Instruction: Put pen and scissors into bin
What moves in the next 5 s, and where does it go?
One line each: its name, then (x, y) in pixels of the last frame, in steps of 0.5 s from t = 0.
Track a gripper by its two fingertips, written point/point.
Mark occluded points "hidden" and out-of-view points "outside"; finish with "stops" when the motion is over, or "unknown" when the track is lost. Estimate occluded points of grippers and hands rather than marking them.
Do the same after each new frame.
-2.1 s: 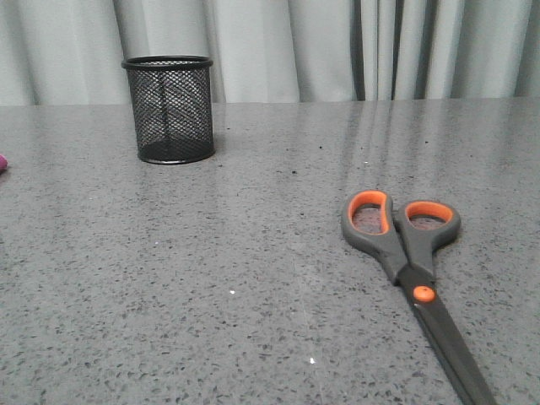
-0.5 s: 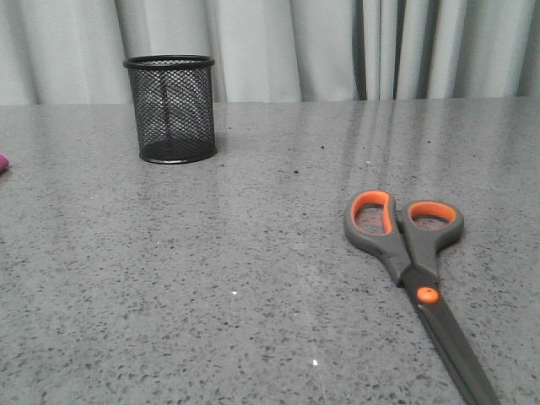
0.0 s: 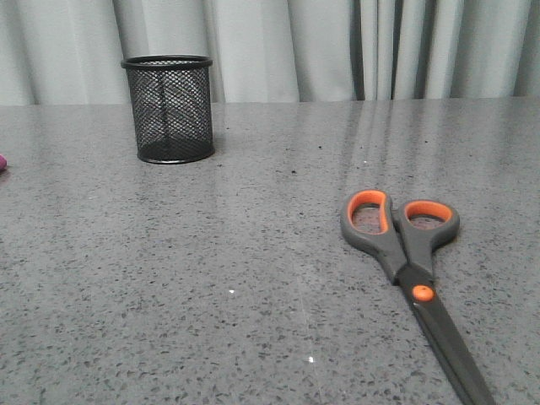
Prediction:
pink pen: (3, 163) (3, 163) (3, 163) (4, 163) (12, 162) hidden (170, 28) (170, 50) (173, 88) (174, 95) (174, 95)
robot's left gripper: outside outside outside outside (5, 140)/(14, 138) outside (168, 31)/(173, 28) (163, 29)/(188, 19) outside stops
robot's right gripper: outside outside outside outside outside outside outside outside outside (391, 157)/(455, 147) (361, 240)/(434, 228)

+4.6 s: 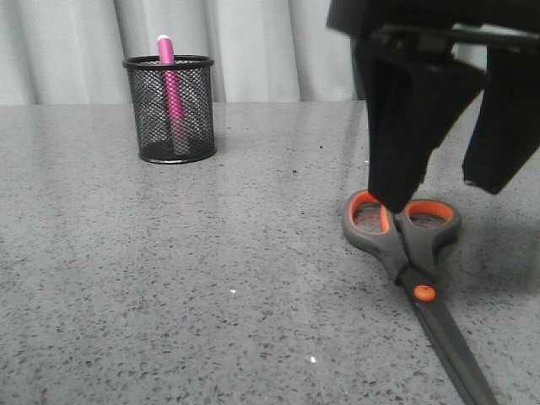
pink pen: (174, 95) (174, 95) (174, 95) (174, 95) (174, 95) (174, 95) (173, 95) (162, 92) (154, 90) stops
grey and orange scissors: (417, 272) (415, 272) (409, 259) (390, 208) hidden (170, 25) (172, 40) (169, 58) (167, 68) stops
robot's right gripper: (397, 186)/(464, 173) (358, 259)/(431, 246) (390, 267)/(426, 258) (320, 96)/(344, 95) outside outside outside outside outside outside outside

